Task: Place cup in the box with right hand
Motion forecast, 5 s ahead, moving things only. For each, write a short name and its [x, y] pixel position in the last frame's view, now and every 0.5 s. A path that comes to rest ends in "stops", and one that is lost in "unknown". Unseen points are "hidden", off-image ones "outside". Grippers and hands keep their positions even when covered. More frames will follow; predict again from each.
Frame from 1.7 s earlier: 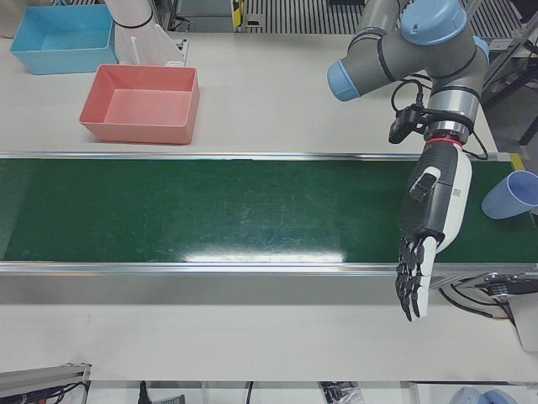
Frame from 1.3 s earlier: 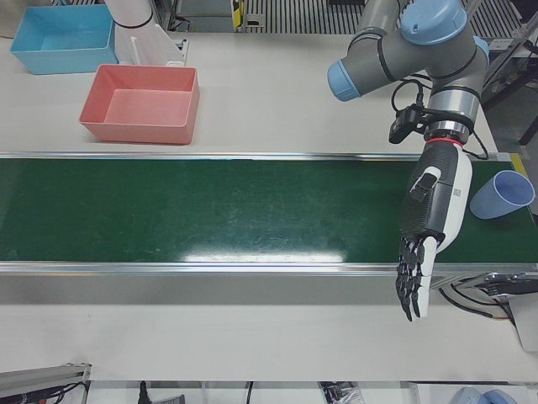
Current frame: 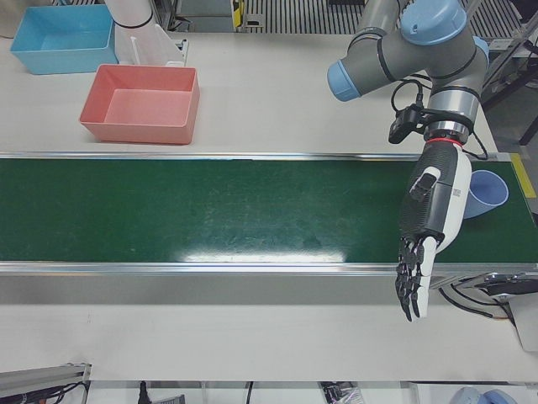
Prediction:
blue plastic cup: [478, 194] [467, 194] [455, 194] [445, 194] [435, 194] [423, 194] [411, 194] [402, 194] [393, 194] [380, 194] [369, 194]

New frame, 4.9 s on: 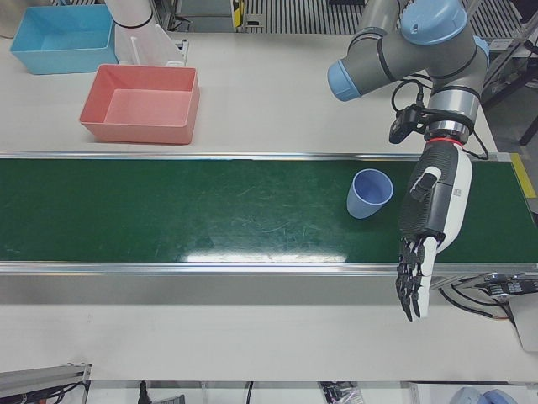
blue plastic cup: [370, 194] [361, 193] [352, 193] [340, 193] [328, 193] [317, 193] [306, 193] [294, 193] [281, 192] [268, 192] [256, 192]

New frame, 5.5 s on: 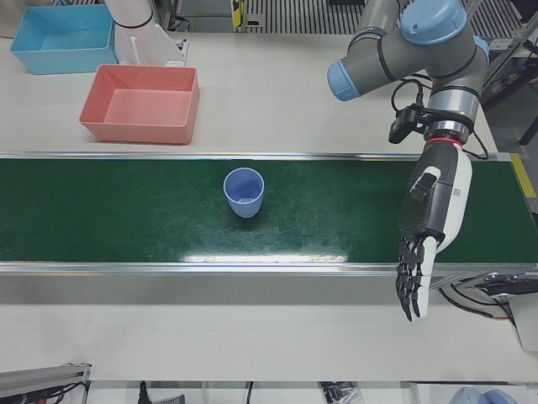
blue plastic cup: [244, 192] [233, 192] [223, 192] [211, 192] [198, 192] [187, 192] [176, 192] [165, 192] [155, 192] [144, 192] [133, 192]

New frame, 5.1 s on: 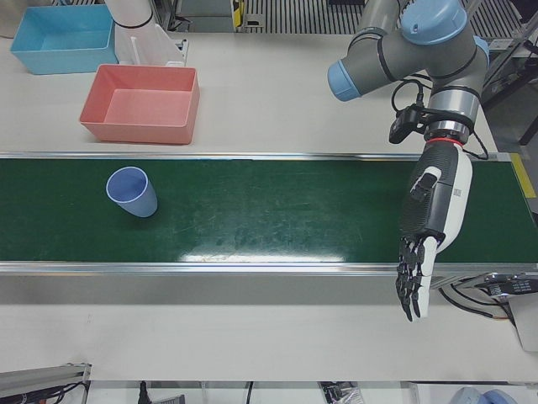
blue plastic cup: [132, 192] [123, 192] [113, 192] [101, 192] [89, 191] [79, 191] [70, 191] [60, 191] [47, 191] [35, 191] [25, 191]

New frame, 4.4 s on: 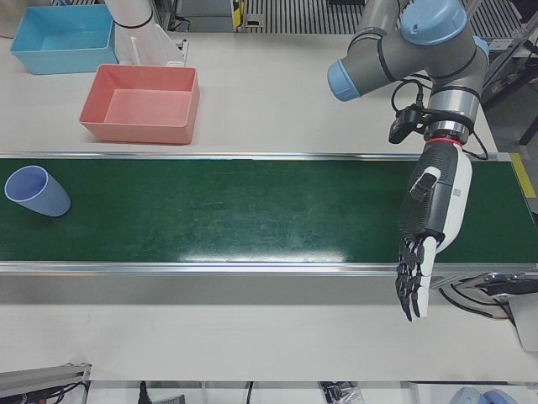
blue plastic cup: [38, 191] [27, 191] [17, 191] [7, 191] [4, 191] [2, 191] [0, 191] hidden hidden hidden hidden

